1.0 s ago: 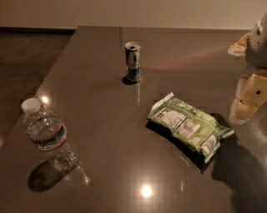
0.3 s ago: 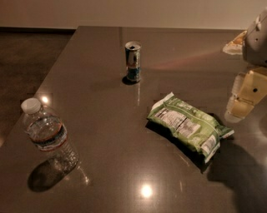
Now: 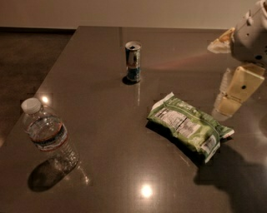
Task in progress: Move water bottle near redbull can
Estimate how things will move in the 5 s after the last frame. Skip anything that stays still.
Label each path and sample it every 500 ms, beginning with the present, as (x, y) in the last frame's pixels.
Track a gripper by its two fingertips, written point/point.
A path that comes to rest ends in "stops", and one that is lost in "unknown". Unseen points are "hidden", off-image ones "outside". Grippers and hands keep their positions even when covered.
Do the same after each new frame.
clear plastic water bottle: (50, 136) (50, 136) (50, 136) (50, 136) (50, 136) (50, 136) (50, 136) (50, 135) (50, 135) (55, 130) (68, 115)
robot gripper: (218, 118)/(209, 48) (188, 125)/(179, 52) (152, 139)/(144, 63) (126, 149)/(122, 72) (101, 157)/(103, 80) (77, 167)/(88, 87) (53, 177)/(72, 94) (37, 177)/(59, 96) (30, 171)/(52, 100) (37, 150)/(53, 107) (53, 125)/(65, 96)

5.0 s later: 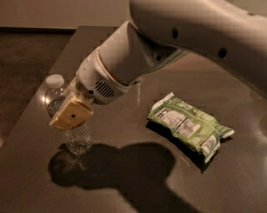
clear plastic water bottle: (68, 115) (85, 97) (93, 85) (94, 83) (96, 71) (102, 60) (112, 57) (121, 56) (129, 56) (135, 56) (141, 58)
robot gripper: (53, 125)/(65, 96) (71, 104)/(81, 78) (79, 90)/(88, 67) (79, 88)/(88, 66) (82, 77)/(91, 55) (88, 65)/(97, 45) (99, 60)/(107, 42) (109, 58)/(117, 41) (117, 57)/(125, 40) (123, 57)/(131, 41) (130, 59)/(137, 43)

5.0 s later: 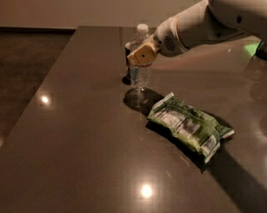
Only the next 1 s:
clear plastic water bottle: (141, 58) (144, 60) (146, 63)
robot gripper: (130, 59)/(137, 43) (132, 61)/(140, 46) (134, 63)/(141, 48)

